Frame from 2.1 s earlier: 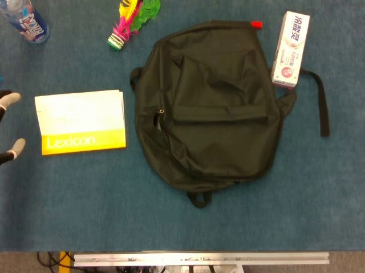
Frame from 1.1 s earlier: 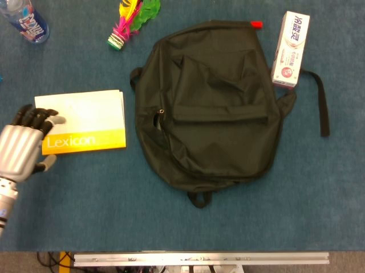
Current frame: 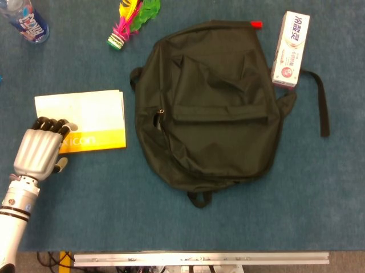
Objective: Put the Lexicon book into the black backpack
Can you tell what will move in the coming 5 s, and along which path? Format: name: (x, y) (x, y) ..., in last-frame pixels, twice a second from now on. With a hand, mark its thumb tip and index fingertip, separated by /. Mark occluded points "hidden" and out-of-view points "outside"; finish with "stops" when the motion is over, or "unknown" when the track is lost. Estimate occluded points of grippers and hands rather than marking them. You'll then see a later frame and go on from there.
white and yellow Lexicon book: (81, 122) (81, 122) (83, 121) (84, 117) (87, 105) (88, 100) (85, 97) (78, 98) (73, 106) (70, 113) (66, 115)
left robot hand: (65, 160)/(76, 128) (68, 157)/(78, 126) (69, 154)/(78, 125) (69, 147)/(78, 122) (68, 128)/(75, 118) (70, 119)/(74, 114) (63, 113)/(68, 109) (51, 115)/(56, 111) (43, 123)/(49, 119) (40, 131)/(46, 126) (35, 134)/(41, 129)
right robot hand: outside outside outside outside outside outside outside outside (291, 172)/(268, 128) (257, 180)/(230, 143) (232, 179)/(207, 145)

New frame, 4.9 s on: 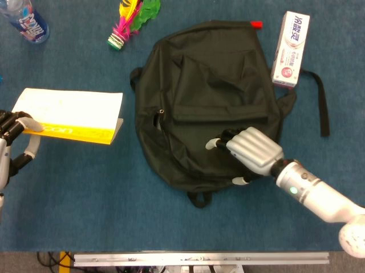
white and yellow Lexicon book: (67, 115) (64, 115) (63, 115) (63, 115) (91, 123) (140, 138) (185, 146) (204, 134) (190, 110) (177, 103) (189, 104)
black backpack: (208, 108) (208, 108) (207, 107) (206, 107) (205, 107) (204, 107) (204, 107) (203, 107) (201, 106) (192, 102) (191, 102)
left robot hand: (36, 134)/(42, 129) (33, 133)/(38, 129) (31, 134)/(37, 130) (30, 134)/(36, 129) (52, 138)/(58, 133) (98, 144)/(104, 140) (143, 146)/(149, 142) (166, 134)/(172, 130) (156, 114)/(163, 110) (149, 114)/(155, 110) (165, 117)/(171, 112)
right robot hand: (234, 181)/(208, 147) (227, 171)/(204, 137) (220, 148)/(209, 141) (221, 127)/(213, 121) (214, 92)/(208, 85) (201, 75)/(194, 67) (200, 68)/(194, 60) (201, 65)/(195, 57) (203, 65)/(197, 56) (202, 60)/(196, 52) (192, 57)/(186, 47)

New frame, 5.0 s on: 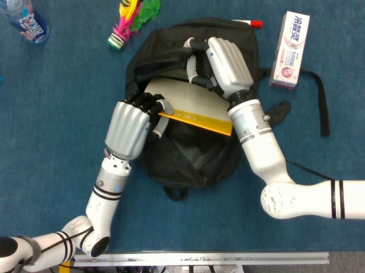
white and yellow Lexicon book: (189, 104) (196, 109) (196, 101) (176, 83) (181, 87) (181, 98) (184, 101) (179, 107) (174, 114) stops
black backpack: (191, 102) (185, 97) (182, 94) (178, 91) (179, 94) (179, 97) (179, 97) (180, 98) (181, 98) (184, 100) (184, 100)
left robot hand: (165, 117)/(171, 112) (176, 118)/(181, 114) (176, 109)/(182, 105) (156, 92)/(160, 88) (160, 102)/(165, 97) (166, 113)/(169, 71) (159, 125)/(165, 81) (114, 128)/(118, 79) (63, 129)/(59, 77) (46, 127)/(38, 74) (34, 124)/(24, 70)
right robot hand: (192, 57)/(186, 47) (186, 55)/(181, 44) (188, 54)/(182, 43) (191, 54)/(185, 44) (190, 55)/(185, 44) (194, 49)/(189, 39) (200, 49)/(194, 39) (200, 65)/(193, 56) (193, 86)/(185, 78) (183, 129)/(171, 60) (248, 98)/(240, 61)

